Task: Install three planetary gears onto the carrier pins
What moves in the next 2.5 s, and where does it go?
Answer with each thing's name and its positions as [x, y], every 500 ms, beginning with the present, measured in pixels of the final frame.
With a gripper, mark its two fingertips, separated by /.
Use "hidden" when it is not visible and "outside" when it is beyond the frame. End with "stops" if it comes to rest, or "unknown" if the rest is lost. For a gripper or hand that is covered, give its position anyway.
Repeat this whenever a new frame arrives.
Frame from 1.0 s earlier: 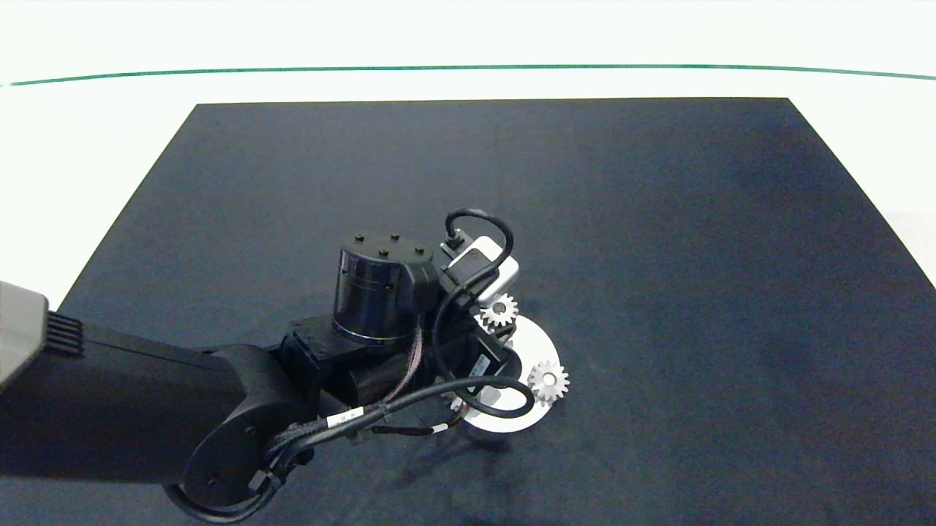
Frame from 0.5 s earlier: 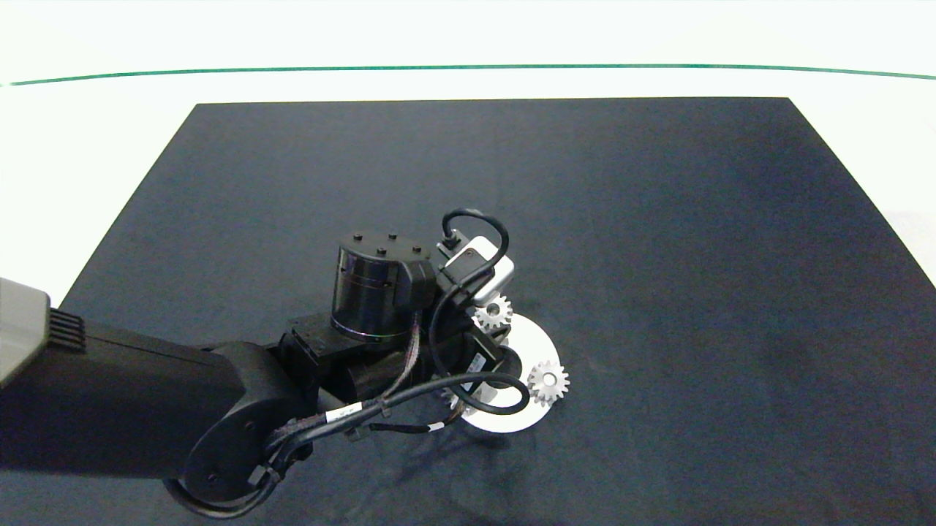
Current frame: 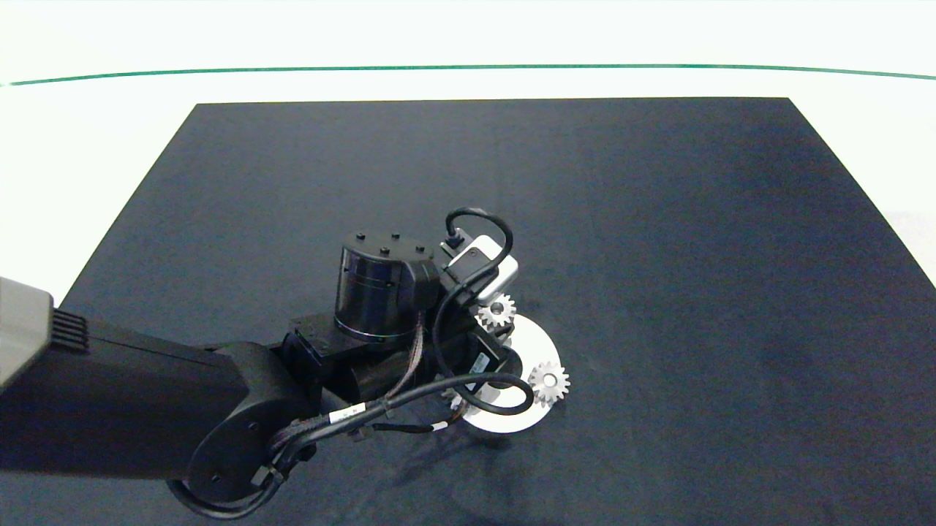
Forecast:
robot's left gripper: [493, 313]/[493, 313] [493, 317]/[493, 317] [480, 305]/[506, 331] [467, 286]/[525, 345] [460, 274]/[519, 331] [286, 230]/[360, 279]

